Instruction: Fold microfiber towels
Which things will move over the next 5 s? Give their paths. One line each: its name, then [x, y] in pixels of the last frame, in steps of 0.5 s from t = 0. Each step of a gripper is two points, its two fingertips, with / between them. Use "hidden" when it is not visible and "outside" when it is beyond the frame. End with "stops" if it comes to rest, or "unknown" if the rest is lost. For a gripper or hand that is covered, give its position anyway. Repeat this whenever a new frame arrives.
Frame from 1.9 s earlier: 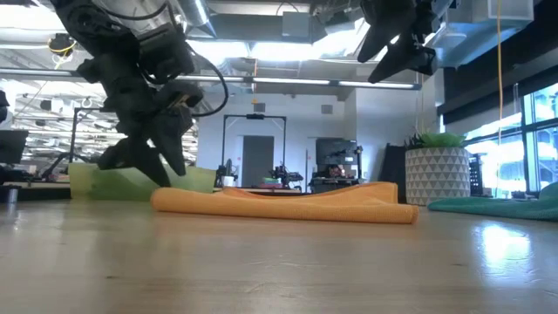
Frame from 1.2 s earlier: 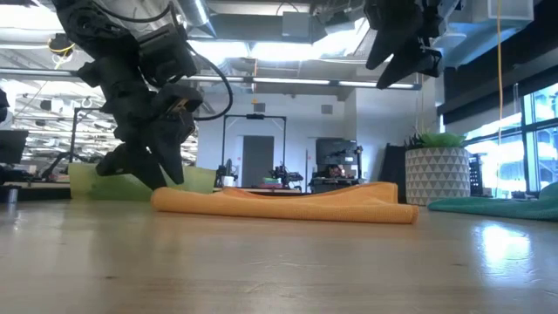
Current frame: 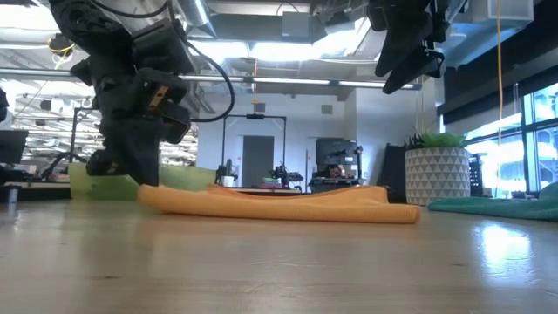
orange microfiber towel: [281, 204] [256, 198] [214, 197] [206, 203] [209, 208] [209, 208] [209, 208] [209, 208] [207, 208] [195, 205] [178, 177]
robot's left gripper: [153, 187]/[153, 187] [148, 152]/[148, 152] [95, 151]/[95, 151] [58, 146]/[62, 139] outside outside outside outside outside outside outside
robot's right gripper: [377, 77]/[384, 93] [374, 81]/[382, 96] [362, 89]/[371, 106] [348, 113]/[357, 132] [266, 46]/[277, 79] [181, 78]/[203, 104] [48, 120]/[86, 138] [23, 190]/[72, 194] [43, 225]/[83, 223] [59, 190]/[61, 191] [107, 130]/[108, 131]

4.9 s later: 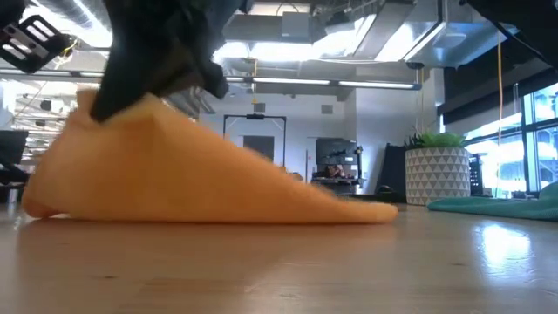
orange microfiber towel: [179, 177] [174, 174] [170, 172] [175, 167] [183, 159] [192, 151] [200, 144] [215, 139] [241, 138] [291, 135] [368, 166]
robot's left gripper: outside outside [27, 191]/outside [44, 215]/outside [65, 194]/[42, 201] outside [30, 76]/[30, 76] [88, 82]/[88, 82] [103, 81]/[103, 81] [138, 49]/[138, 49] [231, 70]/[231, 70]
robot's right gripper: [101, 122]/[102, 123] [113, 130]/[115, 131] [98, 118]/[101, 119] [99, 100]/[101, 101] [121, 79]/[123, 80] [131, 65]/[133, 67] [175, 58]/[177, 61] [224, 8]/[227, 13] [239, 25]/[242, 29] outside [446, 93]/[446, 95]

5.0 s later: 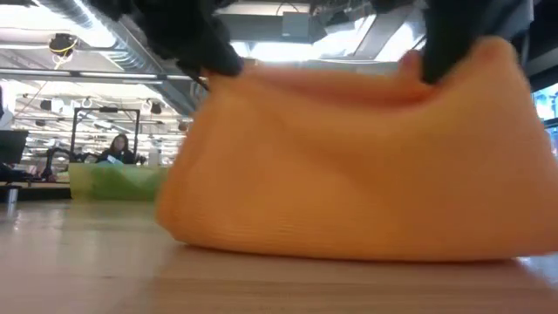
orange microfiber towel: [368, 166] [401, 192] [405, 202] [401, 211] [403, 212] [407, 202] [407, 186] [406, 169] [404, 157] [397, 149] [392, 150]
robot's left gripper: [231, 70]/[231, 70] [273, 125]/[273, 125] [255, 140]/[255, 140] [284, 141]/[284, 141] [315, 116]/[312, 111] [339, 153]/[331, 150] [356, 94]/[343, 87] [312, 113]/[296, 102] [303, 136]/[285, 130] [306, 144]/[290, 141] [256, 166]/[256, 166]
robot's right gripper: [446, 93]/[446, 95] [497, 142]/[496, 144] [466, 162]/[464, 165] [456, 174]/[453, 176] [439, 167]/[433, 172] [429, 162]/[428, 163] [397, 62]/[396, 63] [406, 50]/[405, 50] [409, 52]/[408, 53] [401, 37]/[400, 37] [401, 42]/[401, 43]

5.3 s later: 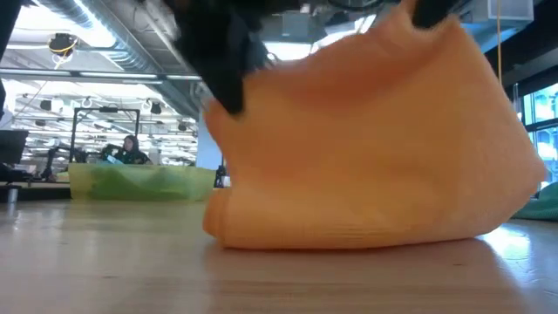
orange microfiber towel: [377, 147] [362, 141] [361, 195] [351, 216] [351, 220] [354, 222] [349, 219] [318, 199] [298, 160] [283, 61] [261, 29]
robot's left gripper: [239, 118]/[239, 118] outside [227, 167]/[226, 167] [241, 173]/[240, 173] [272, 174]/[264, 167] [227, 112]/[222, 100] [211, 33]/[209, 13] [196, 32]/[193, 16] [234, 6]/outside [254, 11]/outside outside
robot's right gripper: [416, 36]/[416, 37] outside [441, 167]/[440, 168] [436, 212]/[434, 212] [441, 209]/[436, 211] [419, 181]/[446, 208] [402, 200]/[434, 236] [352, 216]/[364, 232] [306, 94]/[306, 96] outside outside

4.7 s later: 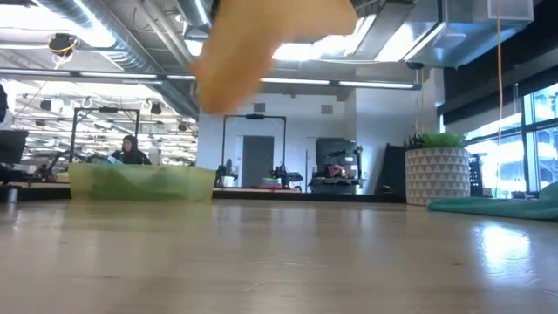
orange microfiber towel: [266, 26] [257, 31] [263, 45] [212, 110] [155, 140] [158, 164] [162, 168] stops
robot's left gripper: [260, 20]/outside [289, 3]/outside [278, 10]/[278, 7] [228, 88]/[228, 88] [167, 124]/[167, 124] [167, 163]/[167, 163] [186, 169]/[183, 169] [177, 145]/[179, 145] [164, 128]/[166, 130] [140, 144]/[143, 142] [128, 154]/[129, 158]
robot's right gripper: outside outside [279, 4]/[279, 6] [300, 45]/[299, 54] [309, 50]/[310, 60] [322, 54]/[324, 64] [329, 52]/[332, 63] [330, 53]/[332, 63] [329, 52]/[331, 63] [321, 46]/[324, 57] [323, 44]/[327, 57]

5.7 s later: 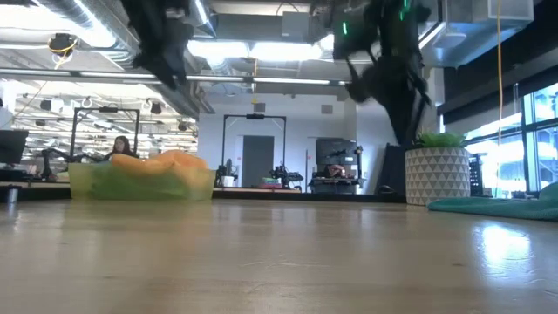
teal microfiber towel: [513, 206] [513, 206] [513, 206] [513, 206] [513, 206] [502, 206] [473, 205] [452, 205] stops
robot's left gripper: [175, 93]/[184, 88] [186, 46]/[194, 30] [214, 41]/[221, 23] [212, 46]/[225, 30] [212, 34]/[227, 16] [213, 33]/[226, 16] [212, 32]/[222, 17] [206, 35]/[215, 20] [207, 34]/[215, 17] [213, 30]/[221, 13] [215, 28]/[224, 12]
robot's right gripper: [398, 142]/[403, 145] [423, 171]/[431, 172] [467, 186]/[475, 187] [525, 199]/[527, 204] [517, 203]/[519, 209] [506, 200]/[513, 204] [427, 206]/[439, 212] [296, 142]/[305, 161] [378, 144]/[392, 154] [436, 155]/[450, 167] [402, 171]/[427, 190]

